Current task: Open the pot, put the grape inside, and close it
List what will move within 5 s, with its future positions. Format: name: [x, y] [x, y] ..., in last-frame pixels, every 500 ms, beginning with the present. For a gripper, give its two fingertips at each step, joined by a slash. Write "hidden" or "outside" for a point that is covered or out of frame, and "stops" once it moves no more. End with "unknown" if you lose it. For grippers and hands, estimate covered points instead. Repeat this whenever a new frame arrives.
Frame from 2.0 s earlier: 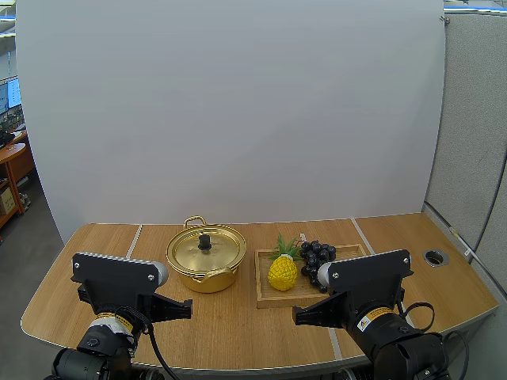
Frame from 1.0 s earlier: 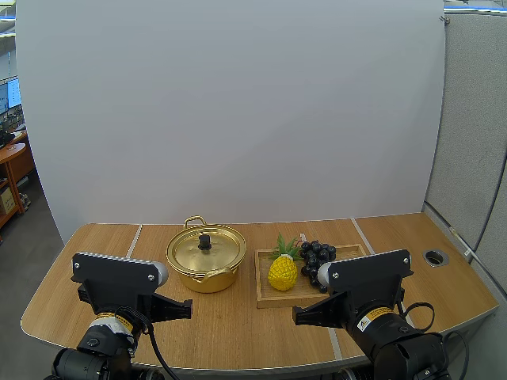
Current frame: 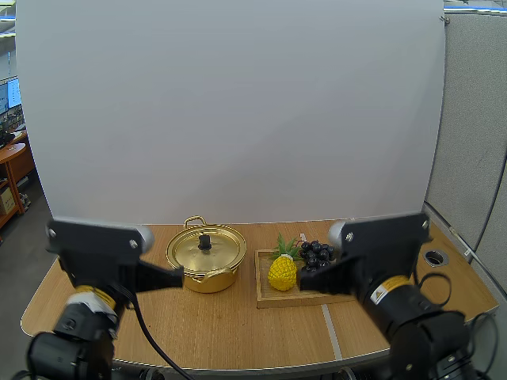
left gripper: [127, 234]/[132, 234] [82, 155]/[88, 156] [73, 124]/[79, 126] [111, 130]/[116, 132] [146, 142]/[151, 144] [139, 177]/[170, 183] [146, 192]/[179, 204] [165, 188]/[197, 200] [185, 213]/[214, 226] [190, 229]/[217, 241] [193, 237]/[218, 247]
right gripper: [342, 237]/[347, 237] [354, 176]/[359, 174] [356, 158]/[361, 157] [340, 172]/[346, 172] [326, 190]/[333, 190] [311, 219]/[348, 215] [306, 221]/[351, 215] stops

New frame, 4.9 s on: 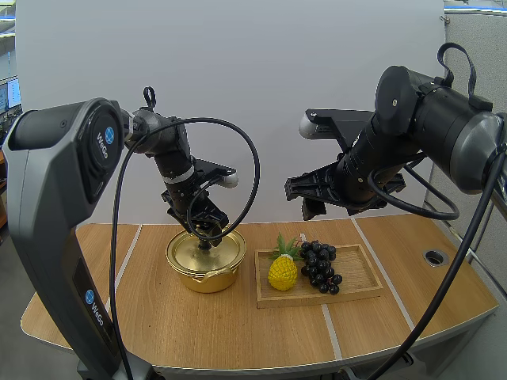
gold pot lid with black knob: [206, 249] [206, 249] [206, 249] [205, 225] [199, 114] [186, 21] hidden hidden hidden hidden hidden
left gripper: [193, 236]/[218, 246] [194, 239]/[219, 250] [200, 244]/[209, 248] [199, 219]/[208, 223] [190, 101]/[201, 106] [176, 6]/[188, 11] outside outside outside outside outside
right gripper: [306, 219]/[351, 215] [306, 219]/[351, 215] [306, 219]/[351, 215] [306, 219]/[351, 215] [305, 219]/[350, 214] [303, 218]/[347, 214] [302, 222]/[343, 219] [308, 238]/[345, 237] [308, 254]/[342, 253] [306, 267]/[336, 265] [307, 275]/[330, 273]

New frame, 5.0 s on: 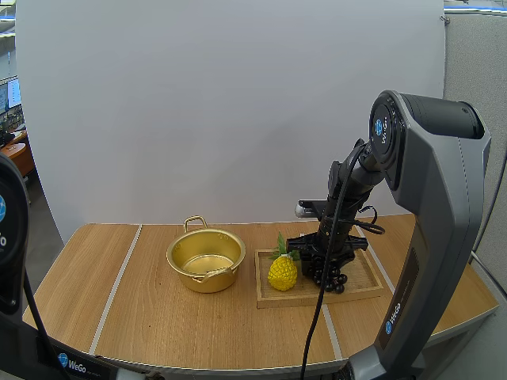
bunch of dark grapes: [322, 268] [323, 243] [296, 202] [246, 202] [214, 228] [209, 241] [208, 248] [208, 254] stops
right gripper: [307, 275]/[330, 273] [309, 250]/[330, 249] [281, 207]/[301, 204] [232, 206]/[251, 201] [202, 232]/[220, 228] [197, 247]/[215, 243] [195, 256]/[214, 252] [191, 262]/[216, 258] [186, 250]/[217, 244] [191, 225]/[224, 217] [209, 205]/[249, 195]

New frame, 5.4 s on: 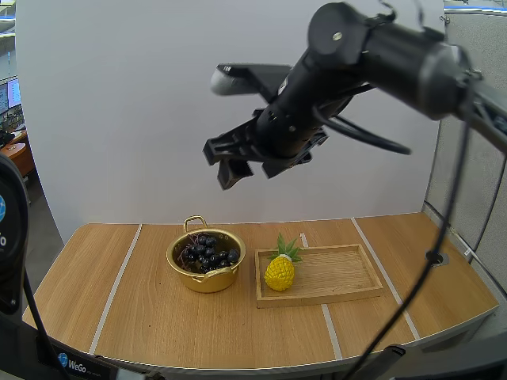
gold pot lid with black knob: hidden hidden hidden hidden hidden hidden [166, 1] [192, 93] [202, 182] [203, 222] [204, 237]
left gripper: outside outside outside outside outside outside outside [183, 82]/[195, 88] [194, 174]/[205, 179] [197, 215]/[207, 220] [199, 231]/[208, 236]
right gripper: [224, 188]/[269, 177] [284, 159]/[328, 153] [321, 168]/[343, 169] [329, 170]/[347, 173] [333, 203]/[350, 209] [331, 232]/[348, 238] [329, 257]/[346, 263] stops

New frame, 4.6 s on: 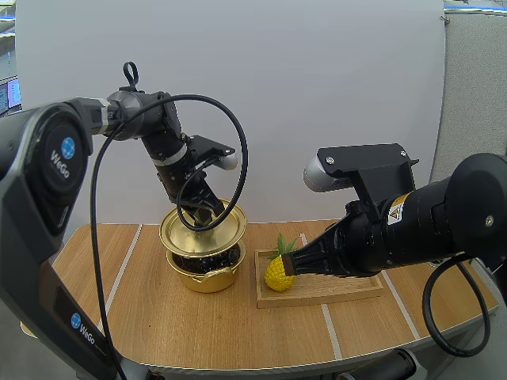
gold pot lid with black knob: [203, 228] [204, 240] [205, 244] [206, 244] [206, 237] [206, 245] stops
left gripper: [197, 221]/[207, 226] [199, 234]/[208, 238] [200, 240]/[209, 244] [200, 239]/[209, 243] [201, 232]/[210, 237] [201, 240]/[210, 245] [201, 244]/[210, 248] [200, 241]/[212, 247] [197, 235]/[215, 244] [193, 229]/[219, 241] [185, 134]/[211, 145]

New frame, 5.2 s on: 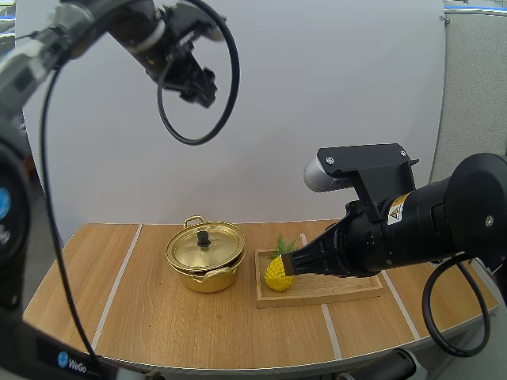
left gripper: [181, 97]/[208, 107] [149, 48]/[181, 48] [135, 100]/[170, 60] [129, 180]/[166, 131] [124, 245]/[172, 214] [112, 257]/[156, 241] [97, 215]/[142, 211] [93, 175]/[123, 173] [121, 200]/[128, 200] [134, 233]/[140, 233] [143, 256]/[148, 256]
right gripper: [329, 257]/[346, 263] [329, 257]/[346, 263] [329, 257]/[346, 263] [329, 257]/[346, 263] [330, 256]/[347, 261] [338, 250]/[350, 252] [341, 233]/[350, 231] [336, 194]/[343, 193] [330, 220]/[336, 219] [337, 250]/[342, 249] [334, 268]/[339, 268]

